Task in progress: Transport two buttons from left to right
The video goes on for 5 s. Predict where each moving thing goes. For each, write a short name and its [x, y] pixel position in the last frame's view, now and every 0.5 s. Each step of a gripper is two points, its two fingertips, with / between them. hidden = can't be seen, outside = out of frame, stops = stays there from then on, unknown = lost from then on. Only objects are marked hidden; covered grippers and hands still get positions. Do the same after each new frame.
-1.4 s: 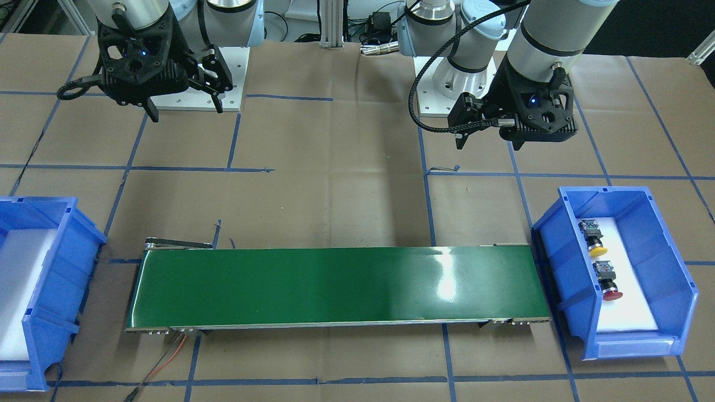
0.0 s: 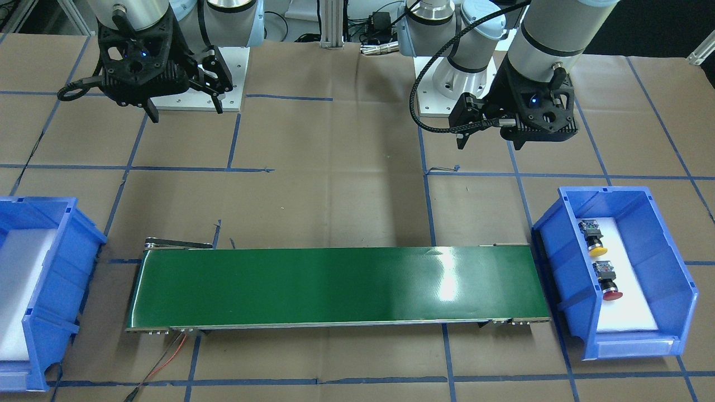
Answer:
robot's left gripper: [514, 145]/[463, 144] [548, 147]/[498, 150] [614, 154]/[566, 157] [675, 169]/[630, 170] [664, 185]/[622, 186] [641, 208]/[600, 207] [633, 226]/[593, 223] [618, 234]/[580, 231] [609, 239]/[572, 236] [605, 240]/[579, 238] [596, 243]/[580, 242]

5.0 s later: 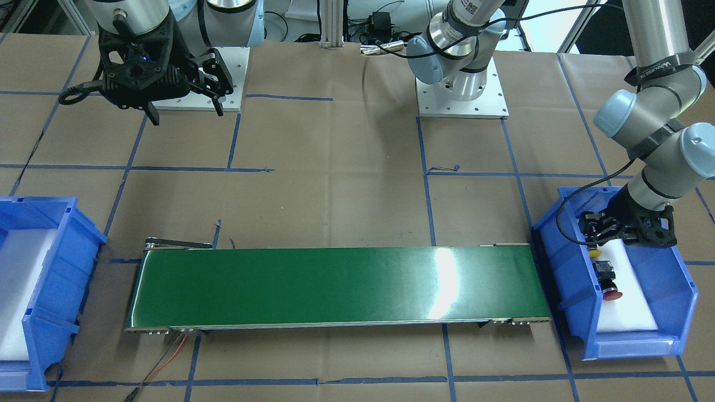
yellow push button: [593, 240] [615, 229] [637, 219] [636, 216] [579, 232] [528, 248] [509, 259] [493, 269] [483, 274] [474, 278] [465, 278]
robot's left gripper: [596, 243]/[580, 242] [605, 241]/[589, 240] [640, 219]/[623, 218] [656, 218]/[637, 218] [587, 237]/[567, 238] [522, 254]/[502, 254] [506, 266]/[488, 266] [509, 278]/[488, 279] [538, 274]/[493, 276] [561, 238]/[511, 240] [593, 232]/[543, 234]

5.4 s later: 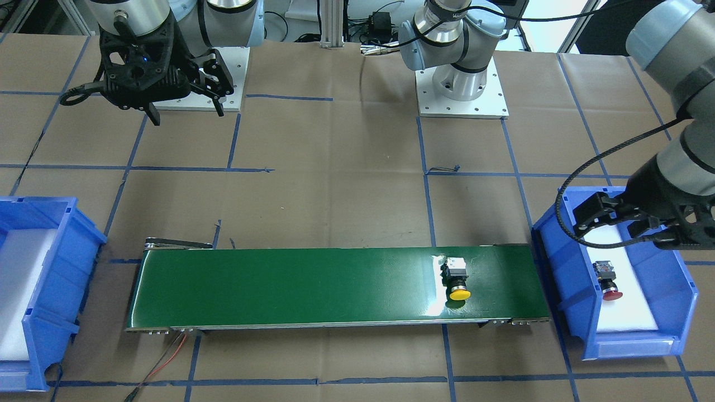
yellow push button: [456, 279] [443, 279] [431, 279] [420, 279] [411, 279] [402, 280] [392, 280] [382, 280] [371, 280] [360, 281] [348, 281]
red push button: [607, 280] [607, 280] [607, 280] [607, 280] [607, 280] [607, 280] [617, 278] [629, 276] [635, 274] [611, 269] [587, 264]
robot's left gripper: [643, 234]/[594, 233] [677, 238]/[631, 237] [671, 264]/[627, 262] [656, 282]/[614, 280] [632, 283]/[593, 281] [624, 280]/[588, 278] [613, 280]/[597, 280] [625, 279]/[608, 279] [650, 263]/[632, 263] [658, 253]/[638, 252] [612, 258]/[590, 256]
robot's right gripper: [220, 111]/[161, 118] [219, 111]/[161, 118] [219, 111]/[161, 118] [219, 111]/[161, 118] [219, 111]/[161, 118] [220, 111]/[161, 118] [220, 111]/[161, 119] [220, 116]/[163, 123] [219, 115]/[162, 122] [219, 117]/[163, 124] [219, 129]/[163, 136]

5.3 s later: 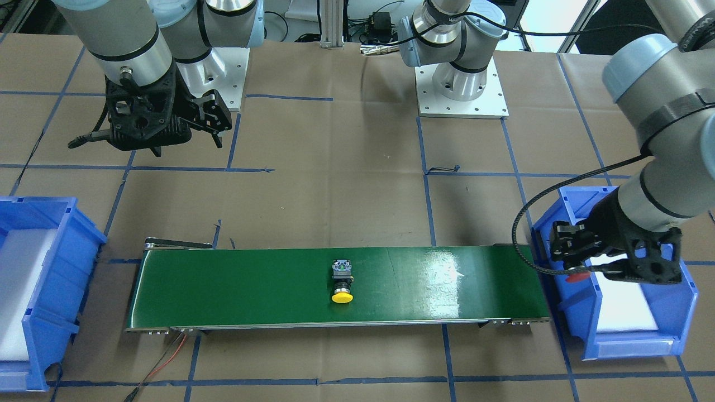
yellow push button: [342, 281] [332, 281] [323, 281] [312, 281] [301, 281] [290, 282] [279, 283] [268, 283] [257, 283] [248, 283] [238, 284]
red push button: [573, 261] [548, 267] [523, 273] [514, 276] [507, 279] [500, 281] [490, 281] [479, 281] [470, 281] [461, 281] [453, 281]
robot's left gripper: [577, 257]/[556, 255] [537, 260]/[518, 259] [524, 271]/[505, 269] [521, 273]/[502, 271] [522, 276]/[503, 273] [545, 277]/[500, 272] [557, 268]/[510, 262] [561, 257]/[513, 251] [537, 208]/[487, 206] [519, 178]/[468, 177] [517, 171]/[466, 170]
robot's right gripper: [218, 142]/[162, 149] [218, 157]/[162, 164] [222, 187]/[168, 194] [225, 212]/[171, 220] [227, 229]/[174, 237] [228, 241]/[176, 249] [220, 254]/[168, 261] [220, 254]/[168, 259] [233, 258]/[184, 260] [236, 263]/[189, 265] [238, 271]/[193, 272]

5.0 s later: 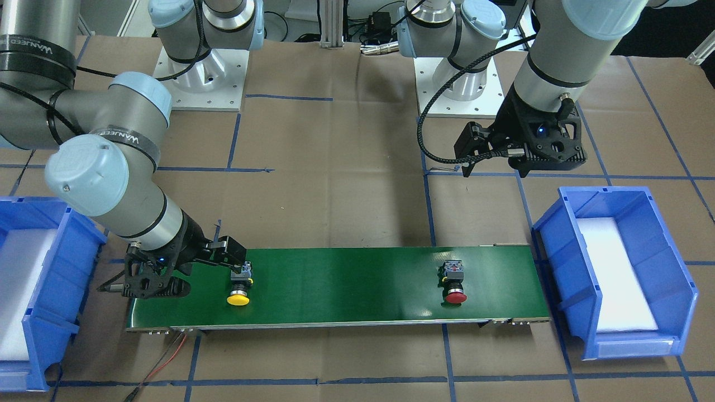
yellow push button: [239, 284] [224, 284] [188, 278] [131, 266] [73, 253] hidden hidden hidden hidden [32, 264] [32, 264]
red push button: [454, 281] [439, 281] [426, 282] [415, 282] [405, 282] [393, 283] [383, 283] [373, 284] [361, 284] [349, 284] [338, 284]
robot's right gripper: [238, 271]/[193, 272] [238, 274]/[195, 274] [238, 275]/[197, 275] [199, 275]/[179, 274] [123, 254]/[99, 252] outside outside [13, 247]/outside [36, 253]/[17, 254] [44, 251]/[22, 252] [28, 242]/outside

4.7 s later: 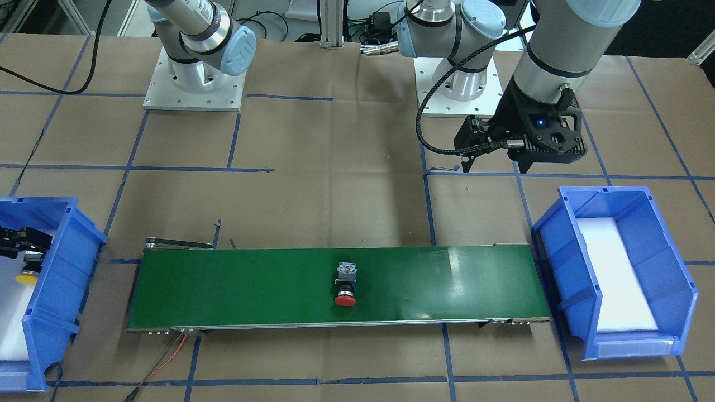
red push button: [345, 284] [334, 284] [322, 285] [312, 285] [302, 285] [292, 285] [280, 285] [269, 286] [257, 286] [245, 287] [233, 288]
robot's right gripper: [47, 249]/[9, 250] [14, 233]/outside [2, 205]/outside [74, 200]/[11, 199] [113, 207]/[49, 198] [135, 210]/[73, 198] [157, 211]/[99, 203] [167, 212]/[111, 205] [176, 217]/[122, 211] [219, 236]/[172, 235] [234, 262]/[189, 262]

